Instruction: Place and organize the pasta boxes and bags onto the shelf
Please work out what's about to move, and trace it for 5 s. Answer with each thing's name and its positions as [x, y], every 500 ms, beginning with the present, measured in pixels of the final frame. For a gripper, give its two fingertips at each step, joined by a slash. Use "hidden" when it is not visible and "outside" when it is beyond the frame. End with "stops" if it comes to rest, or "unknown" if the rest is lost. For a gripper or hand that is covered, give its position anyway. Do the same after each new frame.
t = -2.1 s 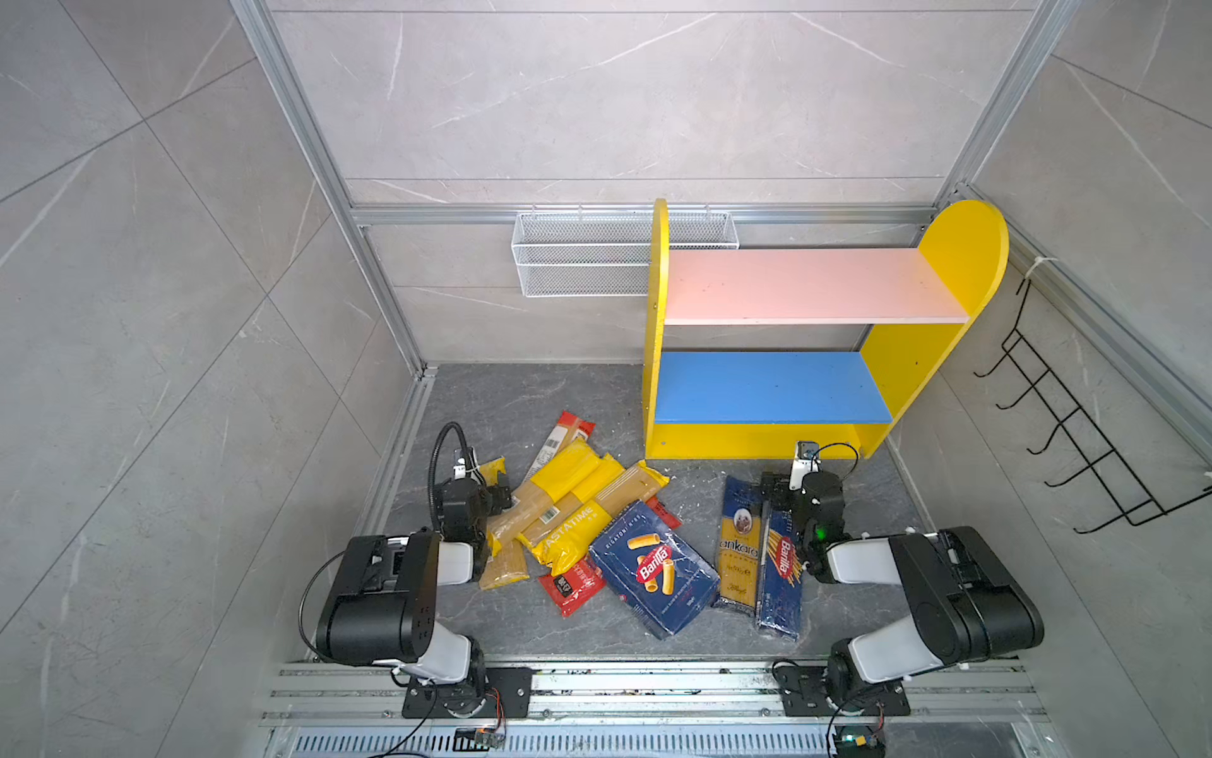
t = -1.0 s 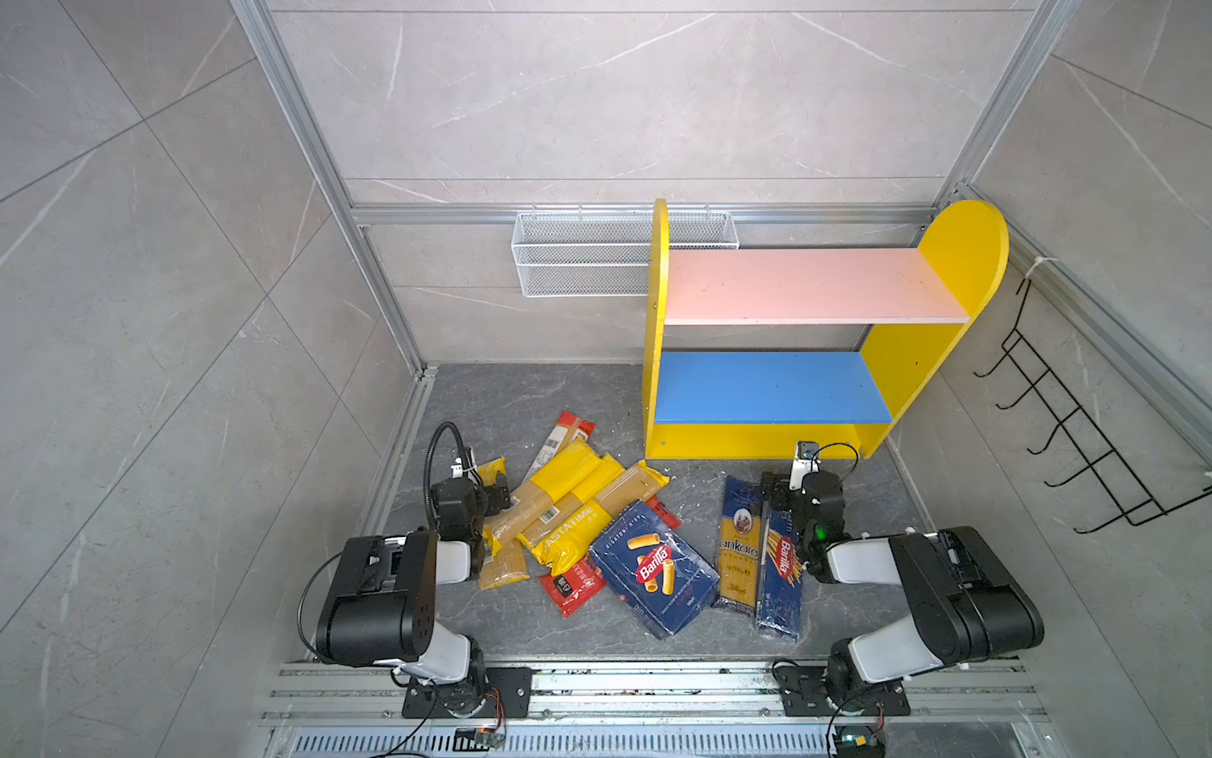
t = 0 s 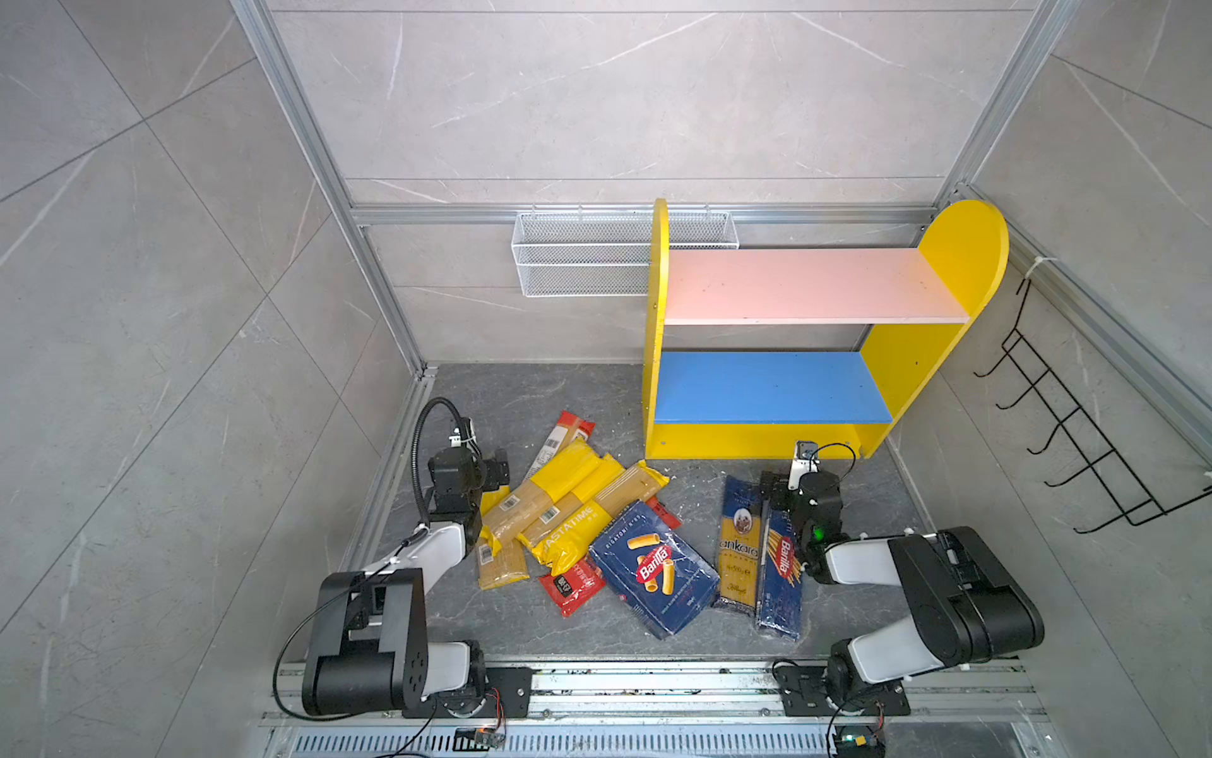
left gripper: [511, 466]/[509, 481] [524, 463]/[522, 480] [545, 466]/[543, 483] [581, 457]/[578, 478] [638, 485]/[633, 506] [658, 526]/[651, 548] [636, 567]/[630, 590] [648, 599]/[644, 623] [649, 599]/[646, 623] [651, 598]/[652, 622] [653, 595]/[658, 619]
right gripper: [759, 481]/[761, 500] [759, 481]/[761, 500] [759, 481]/[761, 500] [761, 434]/[759, 459] [754, 443]/[750, 472] [763, 509]/[759, 540] [715, 526]/[712, 554] [682, 524]/[681, 552] [676, 536]/[677, 563] [672, 547]/[676, 573] [668, 557]/[677, 578]

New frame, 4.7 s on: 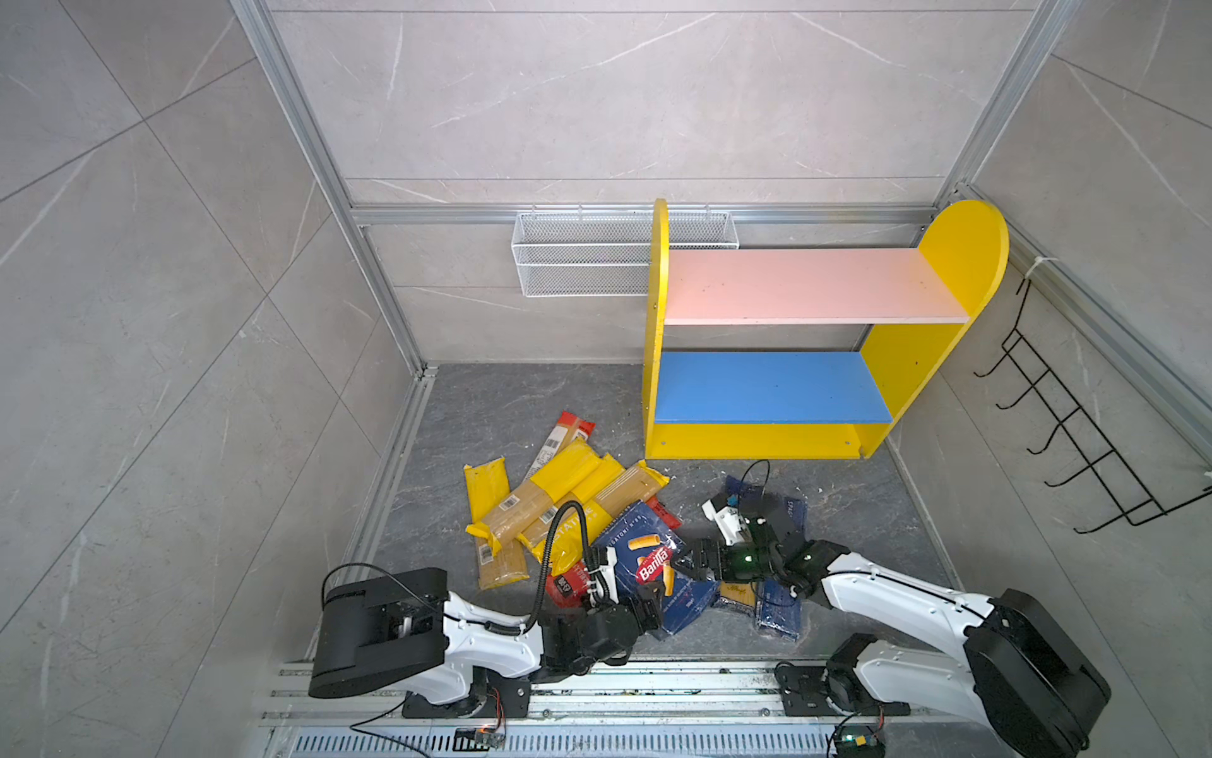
large blue Barilla rigatoni box: [653, 567] [653, 565] [653, 563] [630, 555] [622, 543] [634, 528] [637, 517] [634, 511] [638, 515] [660, 512] [699, 474]
left gripper: [653, 597]/[659, 620] [653, 593]/[657, 618] [646, 584]/[651, 610] [624, 573]/[627, 601] [615, 558]/[616, 587] [623, 539]/[625, 568] [629, 523]/[630, 551] [631, 510]/[630, 537] [611, 492]/[607, 523] [586, 472]/[583, 506] [589, 459]/[586, 491]
right gripper: [672, 551]/[678, 576] [665, 561]/[676, 580] [655, 561]/[670, 578] [656, 567]/[668, 585] [653, 565]/[663, 583] [646, 553]/[656, 569] [646, 543]/[655, 562] [647, 540]/[657, 557] [654, 544]/[664, 560] [675, 544]/[684, 559] [711, 511]/[720, 529]

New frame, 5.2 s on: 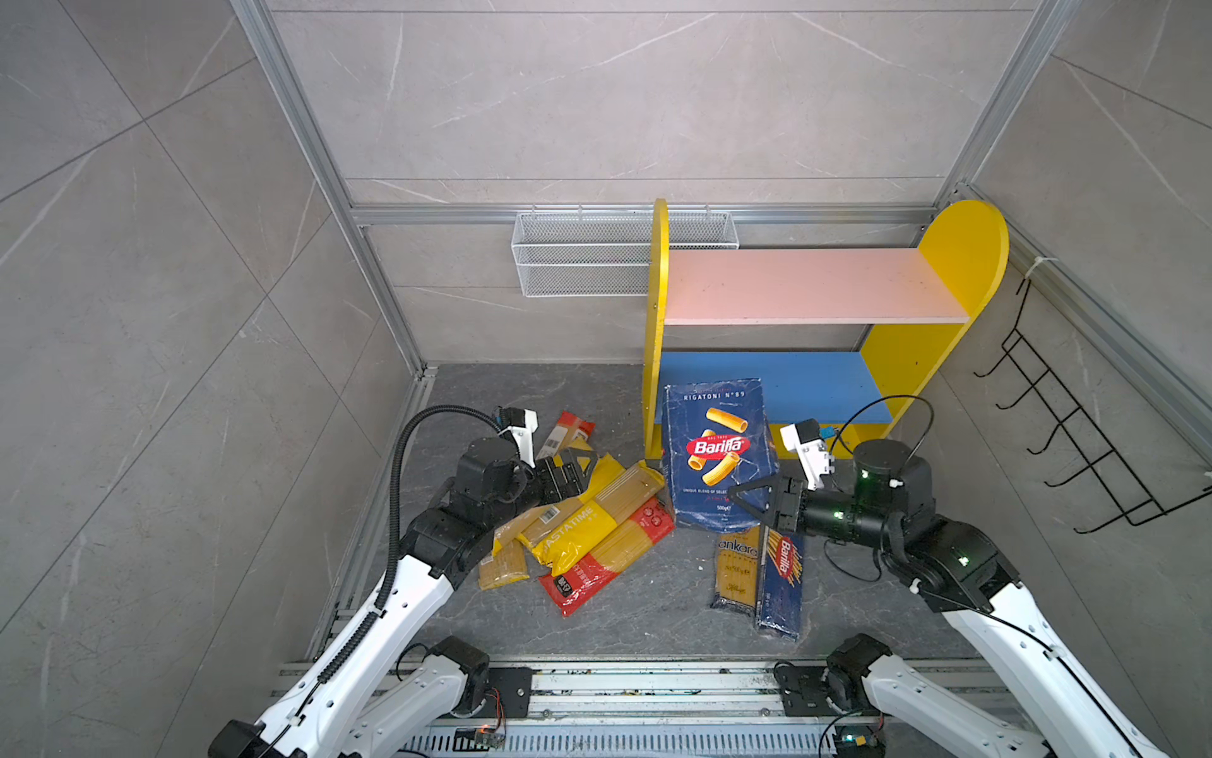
large blue Barilla rigatoni box: [718, 453] [750, 389] [836, 290] [899, 265] [898, 271] [877, 272] [871, 276] [869, 272] [873, 267] [883, 266] [885, 264]
left gripper: [595, 455]/[591, 485] [609, 441]/[605, 473] [622, 429]/[614, 460] [631, 421]/[623, 451] [630, 422]/[622, 452] [626, 429]/[618, 458] [622, 434]/[614, 463] [617, 434]/[610, 464] [614, 435]/[609, 465] [609, 439]/[603, 471] [606, 440]/[601, 472]
right gripper: [727, 491]/[737, 510] [757, 428]/[766, 448] [834, 320]/[839, 343] [891, 294]/[887, 319] [891, 291]/[889, 319] [868, 275]/[874, 320] [848, 289]/[862, 334] [836, 283]/[852, 326] [791, 284]/[820, 322] [762, 264]/[784, 294] [753, 259]/[772, 286]

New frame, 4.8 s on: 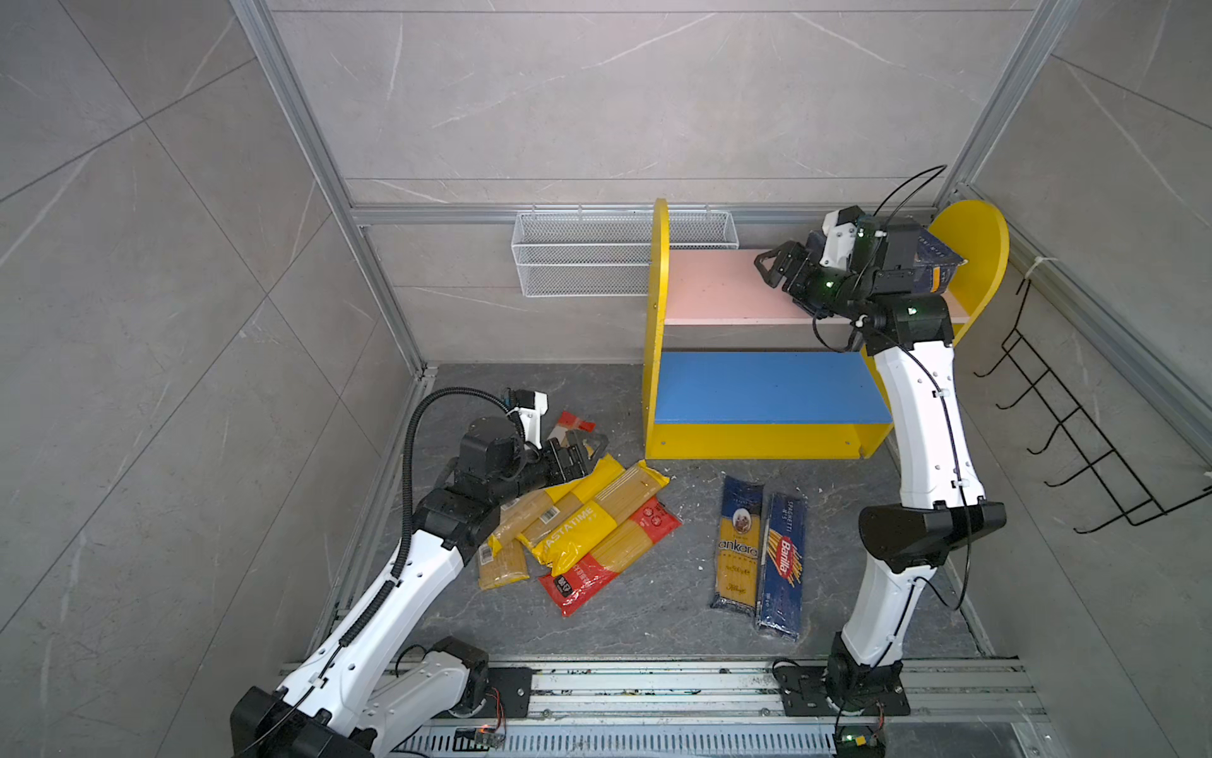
narrow blue Barilla spaghetti box: [780, 565] [780, 565] [780, 565] [780, 565] [780, 565] [780, 565] [780, 564] [779, 563] [776, 556] [778, 539] [789, 513]
left gripper: [606, 440]/[602, 472] [606, 440]/[600, 472] [598, 450]/[594, 483] [596, 467]/[590, 497] [606, 478]/[600, 504] [630, 482]/[624, 505] [647, 486]/[640, 506] stops
right gripper: [756, 258]/[775, 284] [750, 262]/[769, 288] [772, 333]/[792, 365] [781, 428]/[786, 457] [784, 498]/[783, 523] [777, 532]/[791, 554] [765, 551]/[793, 570] [754, 559]/[793, 574] [755, 557]/[789, 569] [764, 541]/[789, 552] [775, 518]/[797, 531]

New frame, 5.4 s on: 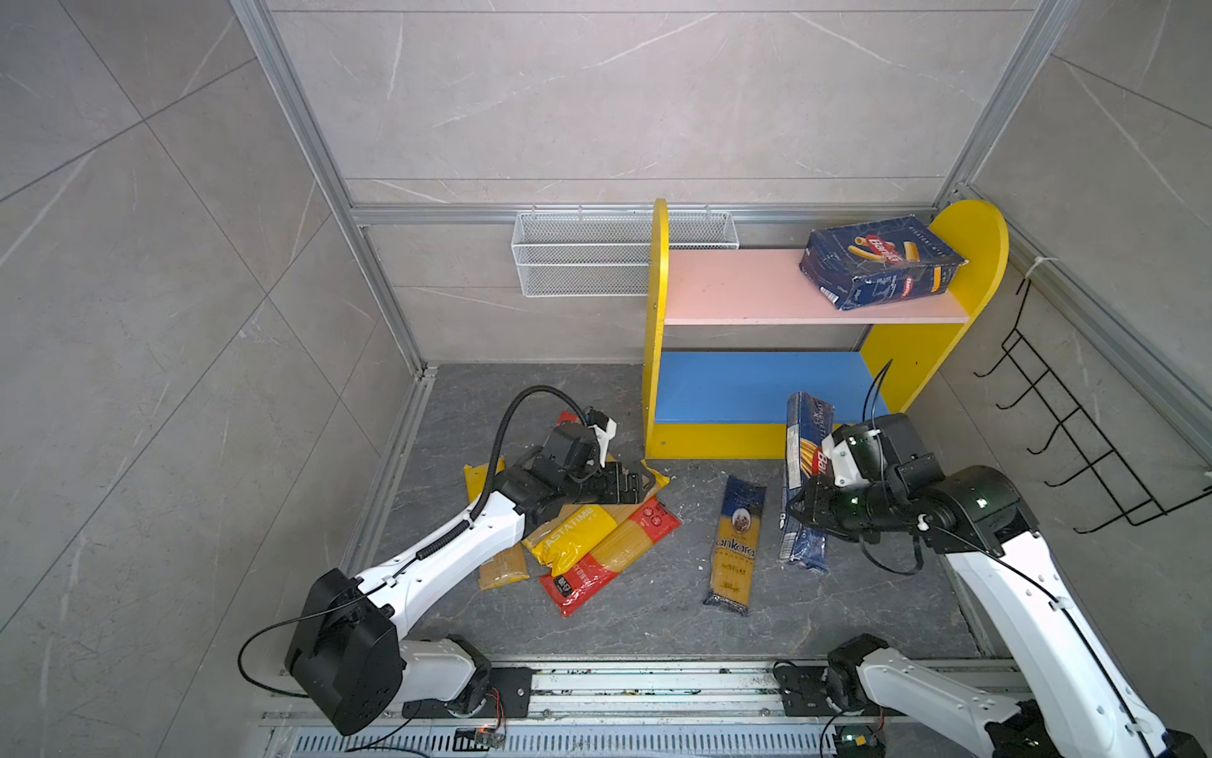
narrow blue Barilla spaghetti box: [809, 481] [806, 406] [799, 318] [802, 292] [805, 266] [790, 267] [770, 282] stops
left gripper: [655, 476]/[650, 498] [671, 479]/[665, 504] [674, 479]/[669, 506] [695, 464]/[688, 490] [715, 449]/[708, 474] [725, 445]/[717, 469] [721, 451]/[713, 478] [711, 460]/[701, 487] [701, 466]/[692, 492] [691, 471]/[683, 496] [690, 473]/[683, 498]
right gripper: [790, 500]/[809, 515] [784, 434]/[803, 450] [775, 354]/[793, 371] [778, 328]/[795, 345] [781, 301]/[797, 318] [776, 281]/[793, 297] [770, 271]/[787, 292] [749, 307]/[756, 334] [753, 320]/[756, 348] [763, 325]/[765, 352] [771, 326]/[773, 353]

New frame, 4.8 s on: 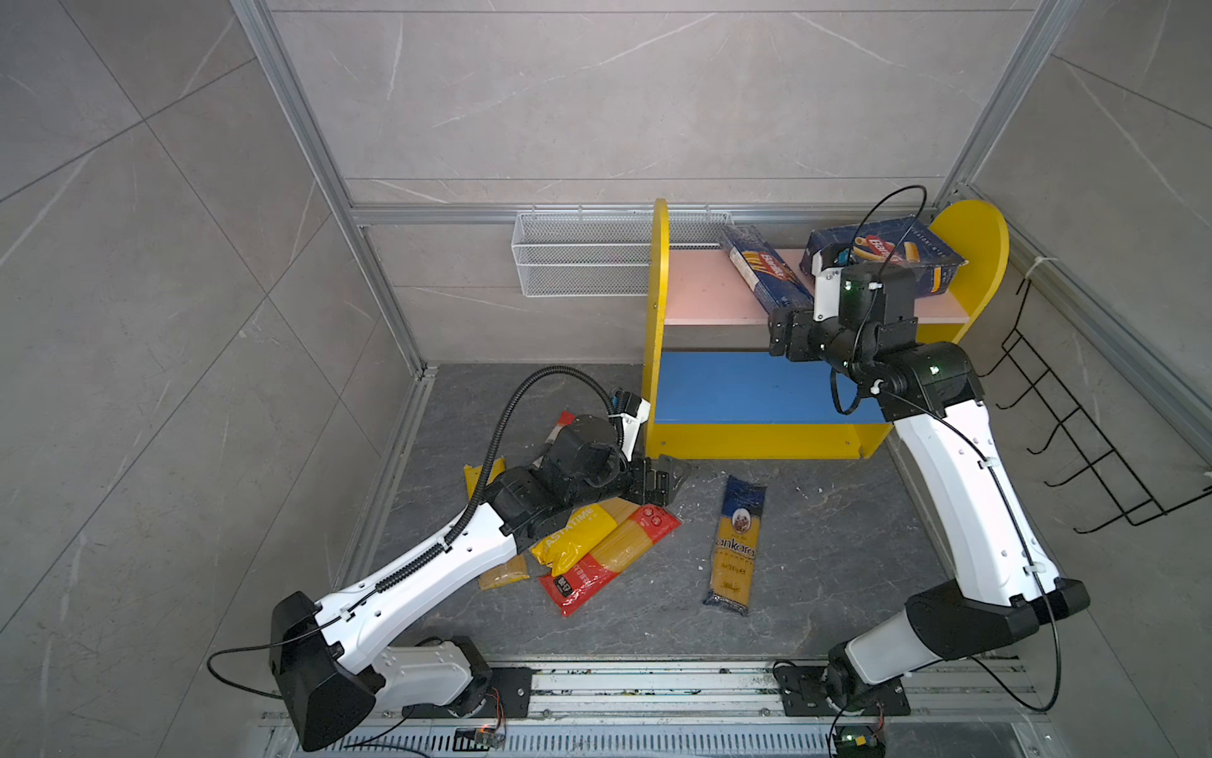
narrow blue Barilla spaghetti box: [771, 280] [771, 279] [775, 280] [773, 279] [775, 277] [783, 277] [792, 277] stops
left gripper: [689, 472]/[682, 496] [691, 474]/[684, 500] [693, 474]/[686, 500] [693, 474]/[686, 500] [693, 474]/[686, 500] [693, 474]/[686, 500] [693, 474]/[686, 500] [687, 479]/[680, 506] [659, 504]/[650, 533] [635, 528]/[626, 558] [619, 549]/[611, 579]
right gripper: [769, 324]/[771, 351] [775, 330]/[776, 356] [786, 322]/[788, 351] [769, 320]/[775, 347] [781, 320]/[787, 346] [785, 318]/[788, 345] [789, 315]/[788, 342] [783, 339]/[779, 366] [775, 415]/[773, 440] [752, 483]/[753, 508] [706, 540]/[713, 565]

